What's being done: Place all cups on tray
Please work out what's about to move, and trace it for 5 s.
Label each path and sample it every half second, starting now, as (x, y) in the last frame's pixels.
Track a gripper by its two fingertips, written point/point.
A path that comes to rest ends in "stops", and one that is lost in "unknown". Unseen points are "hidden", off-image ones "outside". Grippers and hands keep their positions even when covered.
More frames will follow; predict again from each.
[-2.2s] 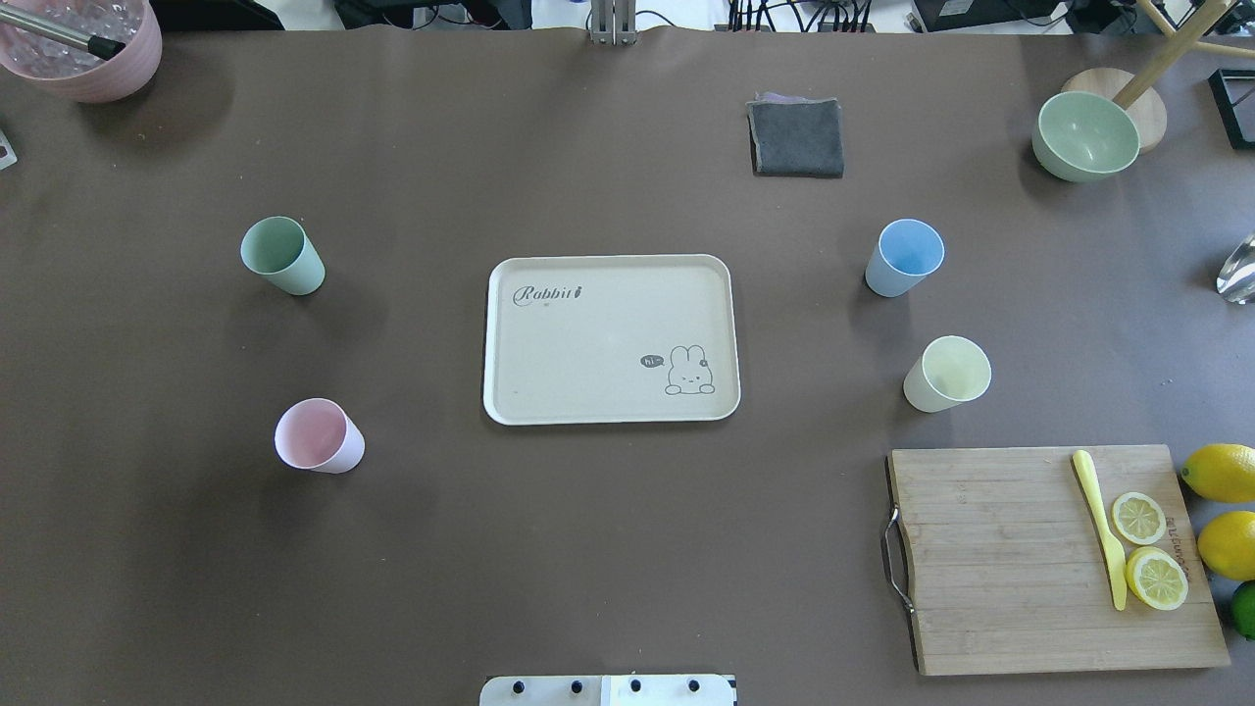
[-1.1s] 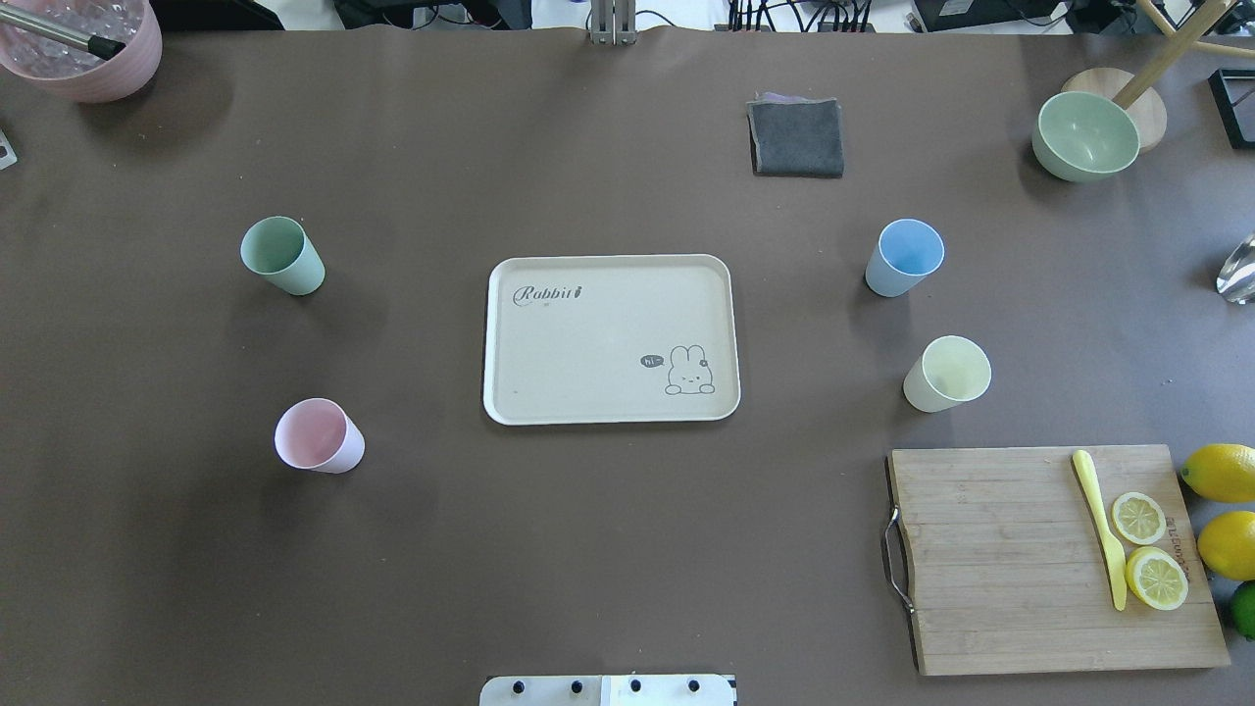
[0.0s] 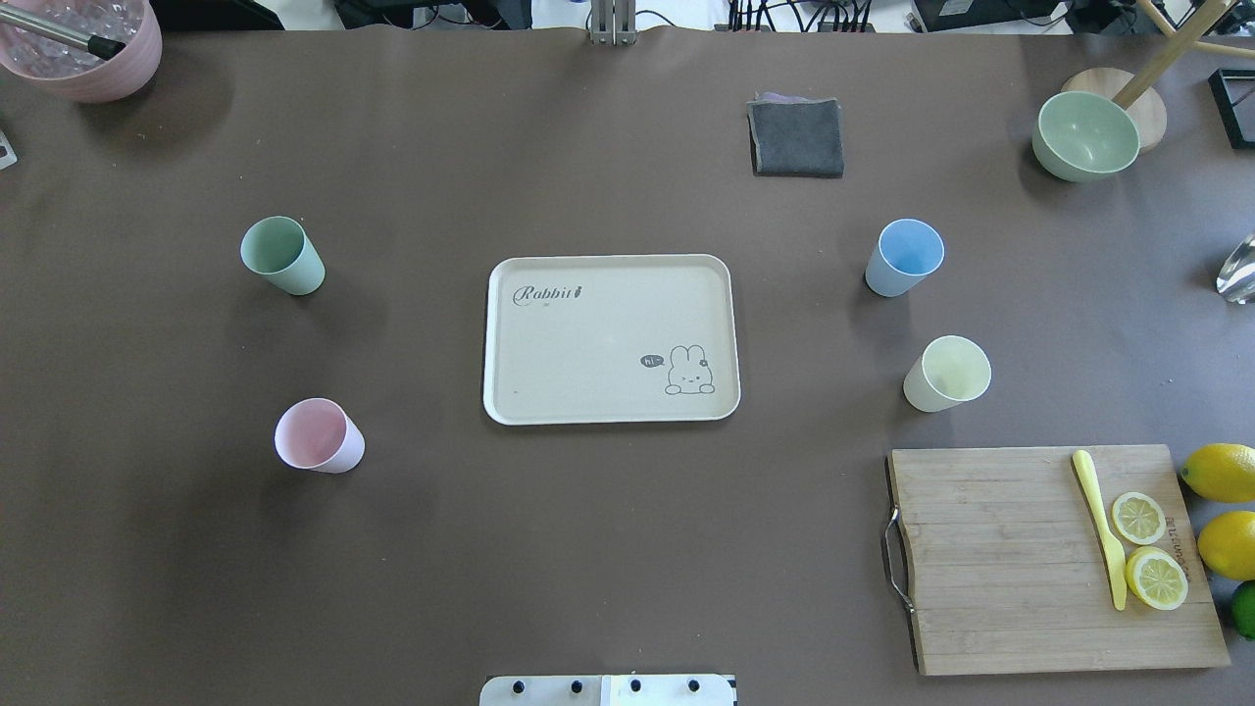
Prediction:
pale yellow cup: (947, 373) (947, 373) (947, 373) (947, 373) (947, 373) (947, 373) (938, 370) (921, 365) (893, 349) (858, 329) (775, 324)
robot's left gripper: outside outside outside outside outside outside outside outside outside outside/(47, 209) (92, 275)/(172, 263)
robot's right gripper: outside outside (1110, 251)/(1190, 254) (960, 320)/(1037, 324) (961, 371)/(1036, 374) (964, 375)/(1036, 378) (956, 372)/(1024, 375) (940, 364)/(966, 365) (928, 353)/(930, 353) (890, 329)/(893, 330) (805, 324)/(808, 324)

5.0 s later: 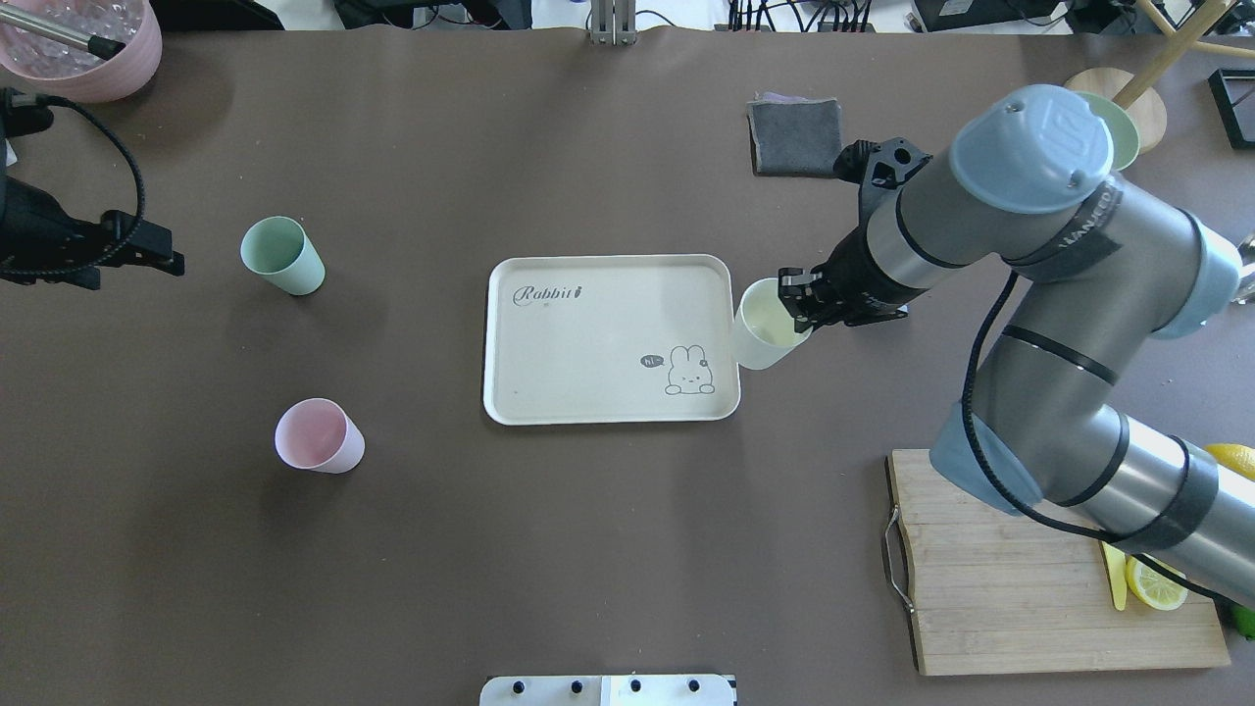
pale yellow cup: (771, 324) (715, 333) (684, 344) (684, 357) stops
pink cup: (318, 435) (318, 435) (318, 435) (318, 435) (318, 435) (318, 435) (319, 435) (377, 411) (434, 387) (489, 361) (520, 347)
robot's left gripper: (97, 278)/(177, 266) (165, 328)/(245, 315) (177, 344)/(256, 330) (194, 366)/(273, 355) (235, 413)/(313, 407) (238, 432)/(308, 428) (263, 434)/(311, 432) (306, 434)/(308, 434) (383, 397)/(386, 397) (466, 365)/(468, 365) (490, 352)/(492, 351)
robot's right gripper: (800, 324)/(803, 325) (744, 332)/(746, 332) (714, 340)/(717, 340) (704, 347)/(723, 348) (715, 290)/(782, 302) (749, 253)/(830, 271) (811, 229)/(895, 249) (913, 207)/(996, 224) (992, 221)/(1075, 231) (992, 226)/(1071, 232) (975, 233)/(1050, 237)

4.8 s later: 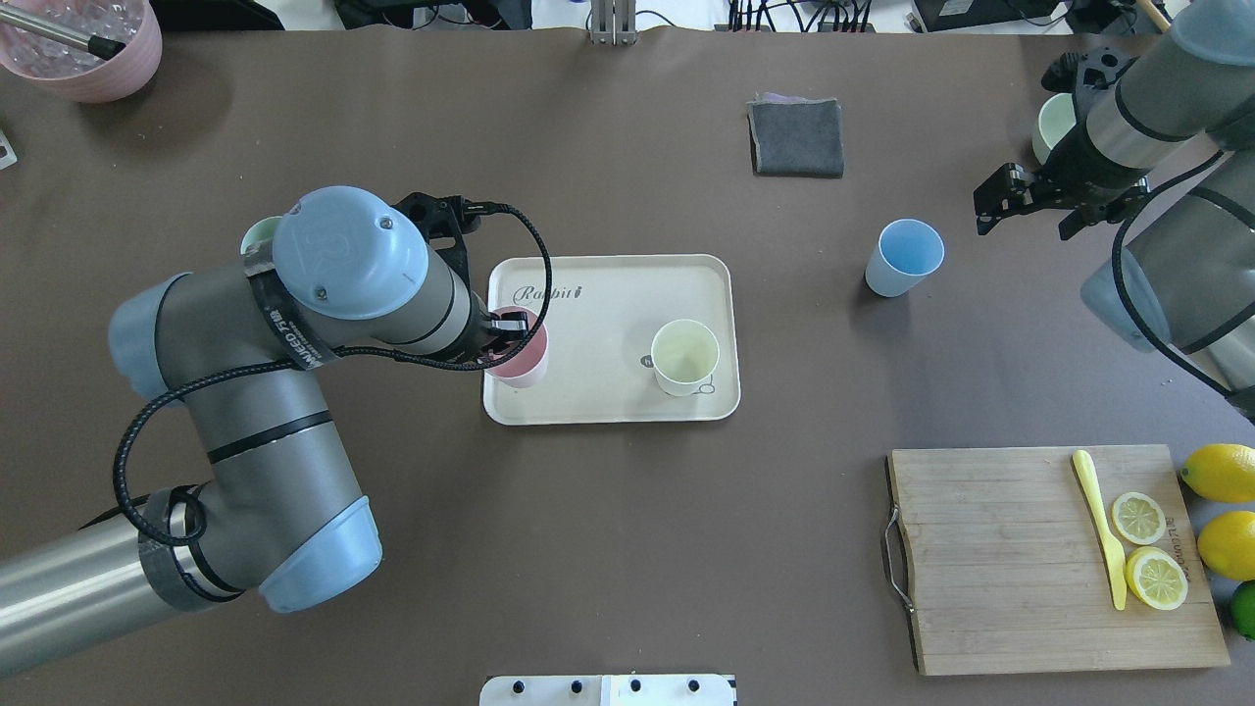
blue cup: (904, 257) (904, 257) (904, 257) (904, 257) (904, 257) (904, 257) (900, 261) (883, 250) (809, 234) (726, 238) (694, 262)
robot's left gripper: (482, 354)/(485, 354) (496, 353)/(499, 353) (513, 355)/(515, 355) (490, 356)/(539, 349) (476, 352)/(551, 341) (461, 335)/(538, 323) (432, 292)/(512, 281) (326, 220)/(407, 222) (213, 187)/(294, 201) (133, 165)/(214, 182) (113, 168)/(191, 185)
robot's right gripper: (983, 229)/(1059, 233) (971, 238)/(1045, 240) (964, 243)/(1037, 244) (940, 236)/(1013, 236) (922, 236)/(994, 236) (900, 268)/(967, 268) (916, 268)/(926, 268) (902, 253)/(904, 253) (818, 241)/(820, 241) (747, 243)/(749, 243) (719, 269)/(721, 269)

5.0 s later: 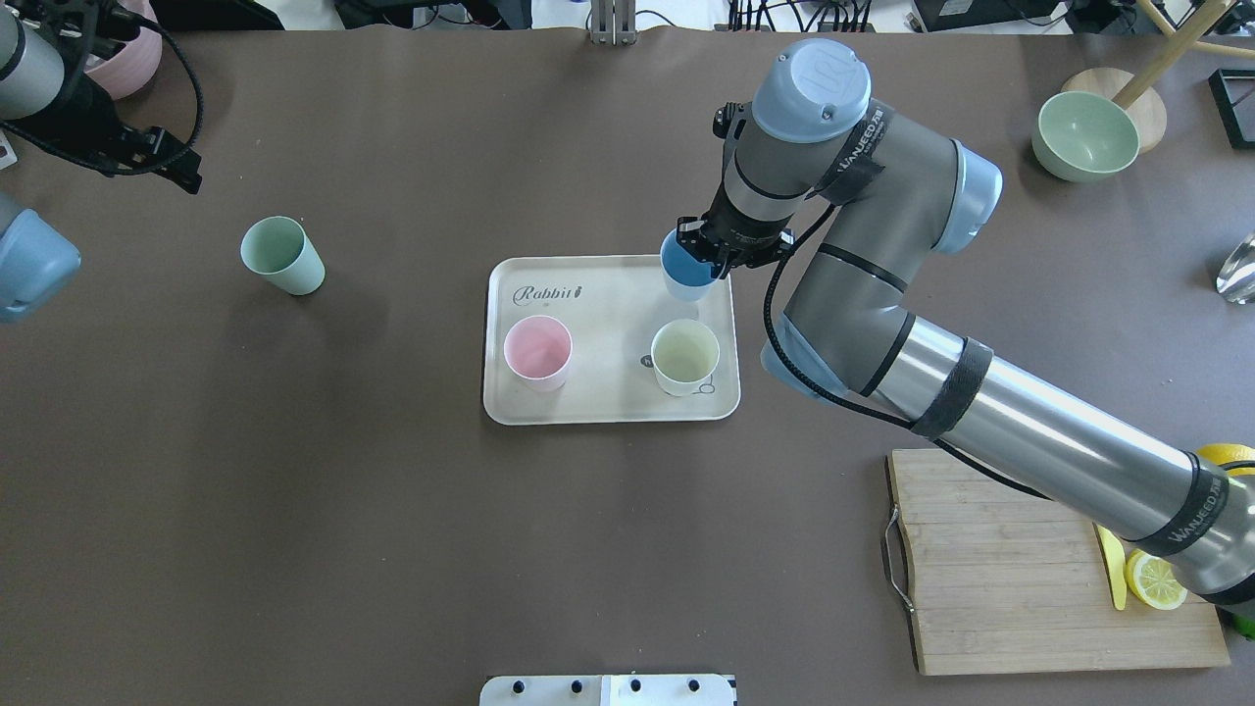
green cup: (282, 255) (282, 255) (282, 255) (282, 255) (282, 255) (296, 242) (310, 229) (344, 215) (448, 210) (520, 256) (545, 285)
robot's left gripper: (113, 168)/(191, 185) (112, 172)/(190, 188) (122, 176)/(199, 192) (163, 201)/(236, 214) (201, 224)/(269, 235) (228, 234)/(277, 243) (268, 239)/(270, 240) (313, 199)/(316, 199) (423, 207)/(425, 206) (496, 262)/(498, 262) (516, 282)/(519, 281)
robot's right gripper: (717, 270)/(720, 270) (705, 271)/(707, 271) (701, 270)/(706, 270) (674, 236)/(725, 247) (685, 196)/(758, 215) (731, 157)/(809, 178) (802, 129)/(881, 151) (891, 129)/(973, 148) (978, 144)/(1060, 155) (1001, 160)/(1082, 166) (1006, 161)/(1088, 166)

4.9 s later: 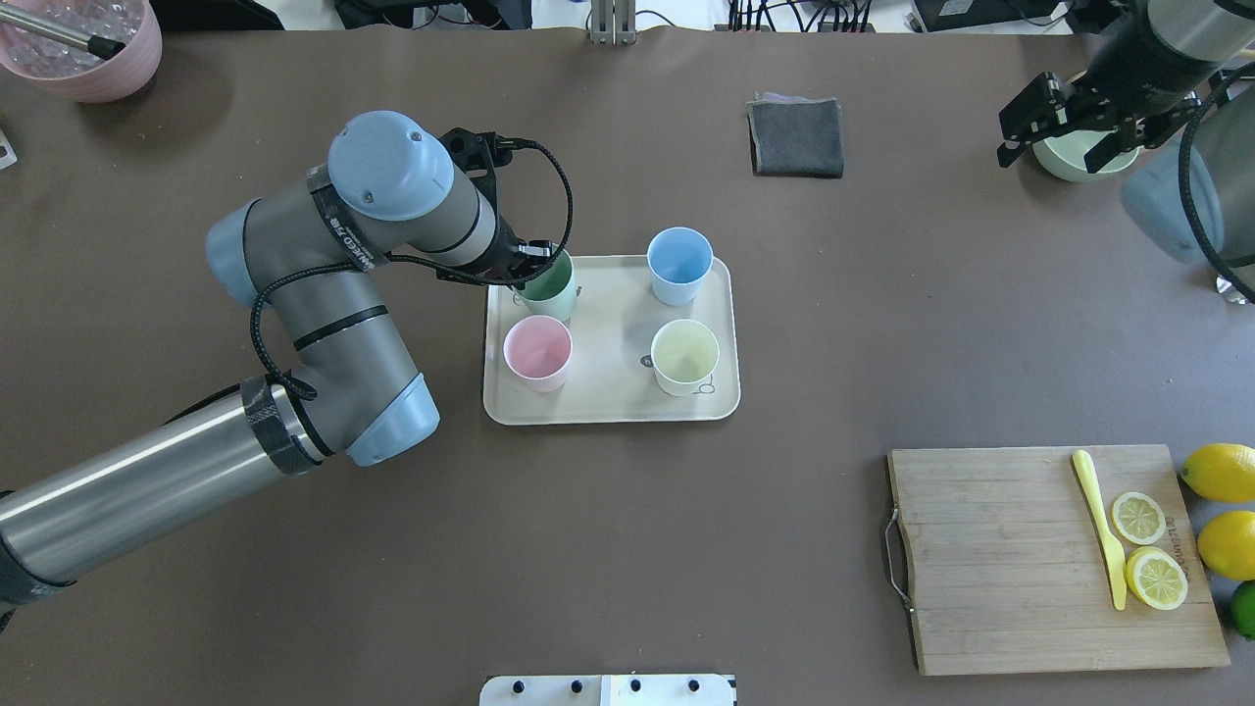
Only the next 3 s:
robot's left gripper: (515, 281)/(517, 281) (496, 272)/(530, 269) (415, 194)/(487, 193) (151, 82)/(225, 92) outside outside outside
robot's right gripper: (1004, 161)/(1086, 166) (1017, 164)/(1098, 169) (1088, 193)/(1170, 193) (1216, 234)/outside outside outside outside

